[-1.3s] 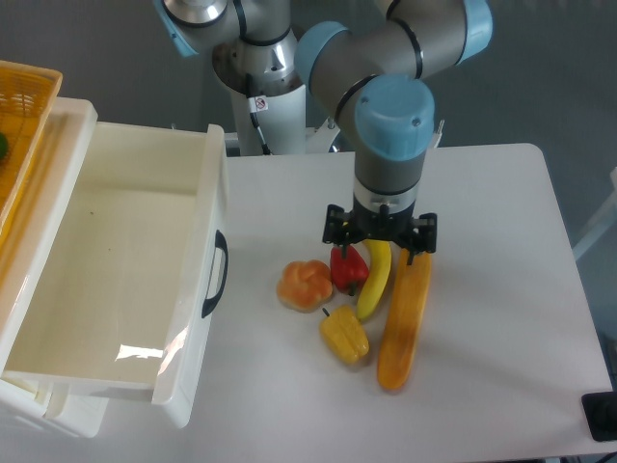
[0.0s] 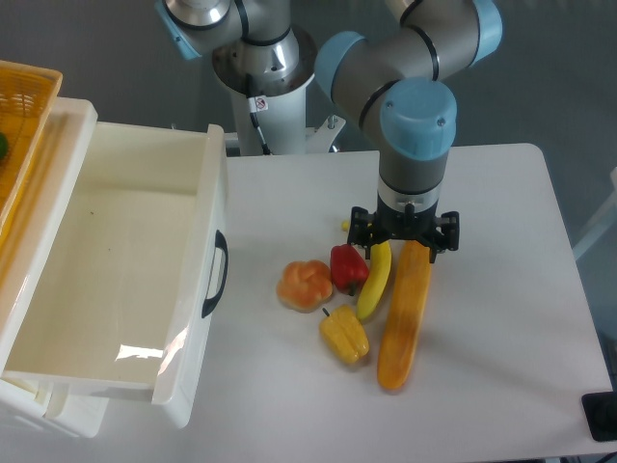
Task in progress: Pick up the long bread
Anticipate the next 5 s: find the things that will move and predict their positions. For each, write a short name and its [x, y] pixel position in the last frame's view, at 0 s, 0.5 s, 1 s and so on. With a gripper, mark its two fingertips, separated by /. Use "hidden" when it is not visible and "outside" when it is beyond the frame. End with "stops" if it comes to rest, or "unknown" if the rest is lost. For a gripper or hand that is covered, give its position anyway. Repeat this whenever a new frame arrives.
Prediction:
long orange baguette: [405, 314] [405, 314] [405, 314] [405, 314] [405, 314] [405, 314] [402, 314] [403, 312] [403, 296] [400, 274] [398, 255]
gripper: [426, 257]/[367, 253] [461, 285]/[403, 285] [459, 305]/[404, 303] [436, 324]/[384, 319] [424, 327]/[374, 321] [423, 328]/[373, 320] [422, 328]/[374, 321] [405, 326]/[396, 325] [409, 322]/[409, 322] [406, 283]/[406, 283] [385, 268]/[385, 268]

